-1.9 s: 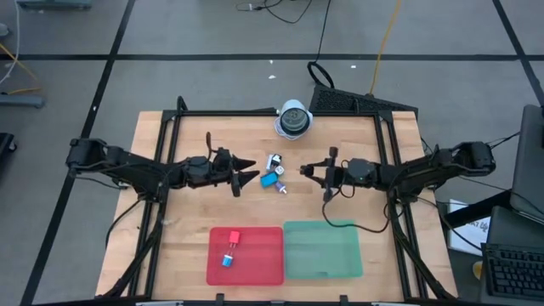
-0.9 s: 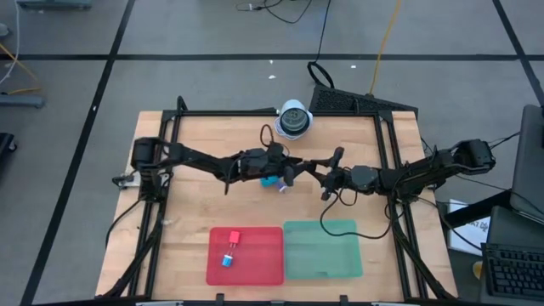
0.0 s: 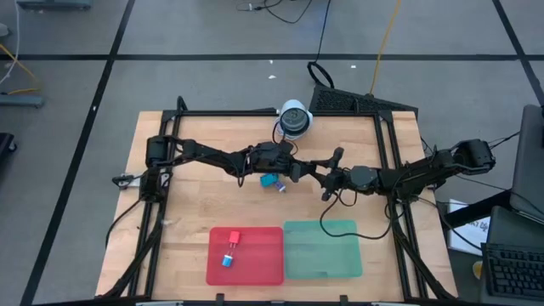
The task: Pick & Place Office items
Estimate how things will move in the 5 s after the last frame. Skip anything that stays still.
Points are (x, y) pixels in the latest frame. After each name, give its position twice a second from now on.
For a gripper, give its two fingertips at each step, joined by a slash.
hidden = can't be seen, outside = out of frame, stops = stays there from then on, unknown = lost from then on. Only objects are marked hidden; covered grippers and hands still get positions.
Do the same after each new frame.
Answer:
black plug charger: (309, 167) (309, 167) (308, 167) (295, 184) (282, 200) hidden hidden hidden hidden hidden hidden
robot's left gripper: (309, 165)/(314, 169) (310, 167)/(313, 169) (310, 165)/(312, 170) (300, 164)/(301, 171) (291, 190)/(291, 198) (239, 225)/(239, 234) (220, 241)/(219, 250) stops
robot's right gripper: (308, 170)/(310, 162) (308, 171)/(309, 163) (308, 172)/(311, 161) (317, 170)/(320, 161) (333, 164)/(335, 156) stops

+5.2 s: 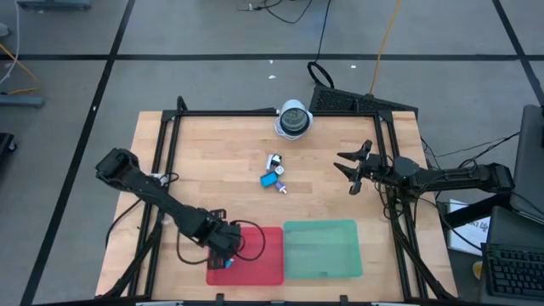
robot's left gripper: (225, 236)/(225, 249) (228, 194)/(229, 210) (211, 155)/(215, 170) (213, 163)/(213, 176) (211, 164)/(210, 176) (214, 165)/(214, 177) (211, 154)/(215, 166) stops
robot's right gripper: (335, 162)/(338, 154) (335, 162)/(338, 154) (335, 162)/(338, 154) (334, 163)/(337, 155) (334, 163)/(336, 155) (334, 163)/(336, 155) (334, 163)/(336, 155) (333, 167)/(335, 159) (338, 168)/(339, 160) (341, 171)/(342, 166) (339, 172)/(340, 171)

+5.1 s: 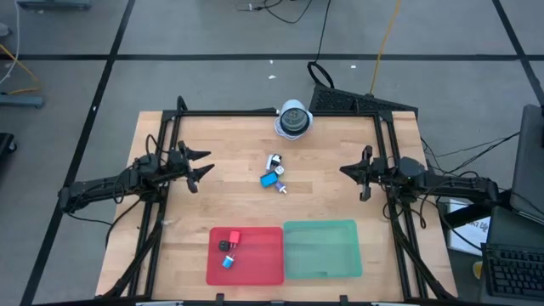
turquoise eraser: (269, 179) (269, 179) (269, 179) (269, 179) (269, 179) (269, 179) (269, 179) (269, 179) (269, 179) (265, 175) (254, 166)
robot's left gripper: (211, 153)/(215, 165) (211, 153)/(215, 165) (209, 149)/(211, 159) (203, 140)/(206, 145) (220, 155)/(224, 160) (251, 170)/(256, 185) (261, 172)/(266, 186) (264, 173)/(270, 186) (266, 176)/(269, 186) (264, 167)/(267, 176) (248, 158)/(250, 167)

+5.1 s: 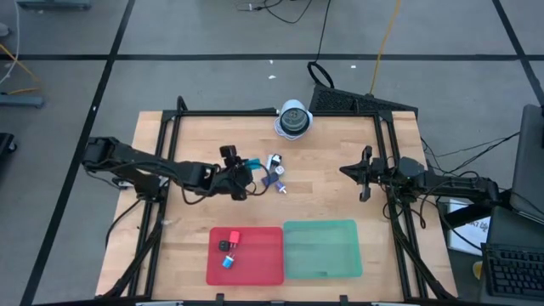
turquoise eraser: (252, 164) (252, 164) (252, 163) (252, 164) (257, 165) (257, 164) (257, 164) (258, 165) (259, 165) (264, 170) (293, 192)
robot's left gripper: (248, 159)/(251, 168) (250, 163)/(252, 172) (249, 157)/(250, 166) (249, 158)/(250, 167) (255, 159)/(256, 168) (254, 158)/(255, 167) (254, 158)/(255, 167) (256, 159)/(257, 168) (256, 158)/(259, 172) (253, 169)/(254, 189) (224, 153)/(228, 171)
robot's right gripper: (339, 172)/(339, 172) (342, 167)/(342, 167) (343, 164)/(343, 164) (344, 154)/(344, 154) (325, 161)/(325, 161) (284, 167)/(286, 160) (262, 167)/(263, 160) (262, 167)/(262, 163) (262, 167)/(262, 165) (263, 173)/(263, 170) (298, 194)/(297, 191)

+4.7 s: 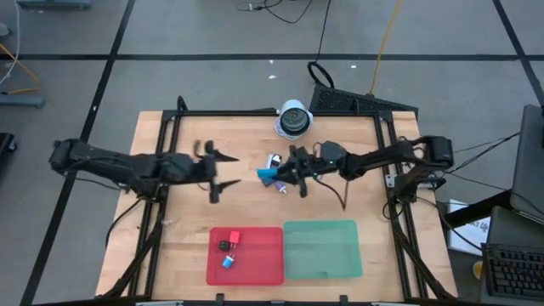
turquoise eraser: (267, 173) (310, 206) (327, 240) (329, 248) (328, 251) (335, 248) (343, 245) stops
robot's left gripper: (239, 160)/(242, 179) (219, 149)/(224, 166) (219, 148)/(224, 164) (219, 148)/(224, 164) (219, 148)/(224, 164) (219, 148)/(224, 164) (219, 150)/(224, 163) (222, 153)/(226, 165) (240, 157)/(249, 167) (260, 158)/(270, 168) (259, 158)/(270, 167)
robot's right gripper: (271, 175)/(271, 172) (315, 207)/(313, 204) (333, 240)/(330, 238) (334, 249)/(332, 246) (334, 253)/(331, 249) (334, 254)/(330, 249) (324, 226)/(321, 221) (322, 177)/(322, 171) (323, 178)/(324, 164) stops

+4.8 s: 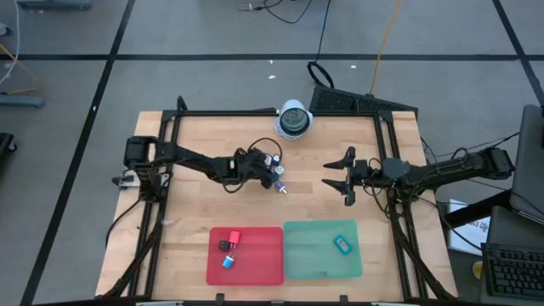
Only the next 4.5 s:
pale lavender eraser: (269, 162) (268, 161) (267, 161) (267, 160) (267, 159) (267, 159) (263, 158) (265, 169) (269, 175) (275, 176)
robot's left gripper: (260, 158)/(271, 167) (257, 157)/(268, 166) (258, 158)/(269, 167) (258, 157)/(268, 164) (261, 159)/(265, 163) (262, 159)/(264, 161) (260, 157)/(262, 159) (260, 161)/(261, 164) (264, 172)/(265, 176) (273, 174)/(274, 177)
robot's right gripper: (323, 178)/(324, 166) (323, 178)/(324, 166) (323, 178)/(324, 166) (323, 178)/(324, 166) (323, 178)/(324, 166) (323, 178)/(324, 166) (323, 178)/(323, 167) (323, 179)/(323, 167) (321, 176)/(323, 165) (308, 176)/(310, 163)

